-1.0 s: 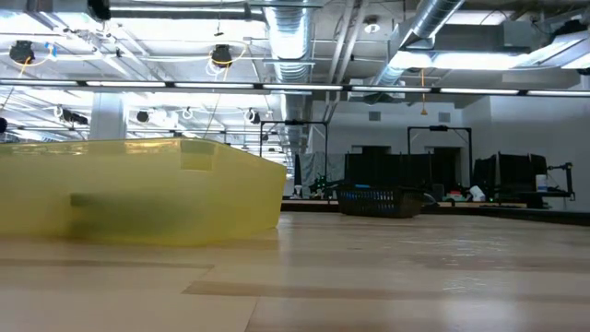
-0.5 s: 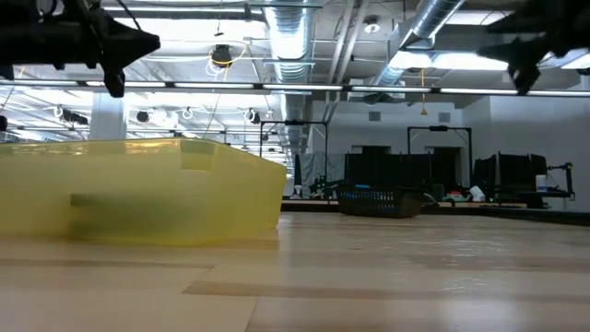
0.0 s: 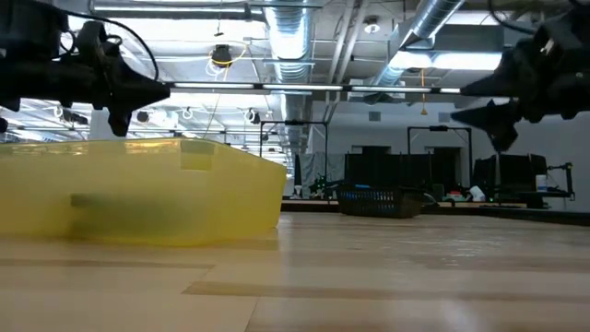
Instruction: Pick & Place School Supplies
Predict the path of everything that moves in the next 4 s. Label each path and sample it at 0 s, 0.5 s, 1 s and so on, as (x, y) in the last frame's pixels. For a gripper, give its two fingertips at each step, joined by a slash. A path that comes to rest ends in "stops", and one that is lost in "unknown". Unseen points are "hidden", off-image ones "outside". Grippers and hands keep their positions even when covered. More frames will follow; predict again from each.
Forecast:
robot's left gripper: (171, 95)/(171, 92) (173, 116)/(173, 112) (133, 21)/(129, 15) outside outside outside outside (119, 28)/(114, 21) (122, 42)/(117, 36)
robot's right gripper: (460, 93)/(451, 116) (461, 113)/(453, 137) (485, 129)/(465, 147) (506, 135)/(483, 159) (498, 120)/(500, 160) stops

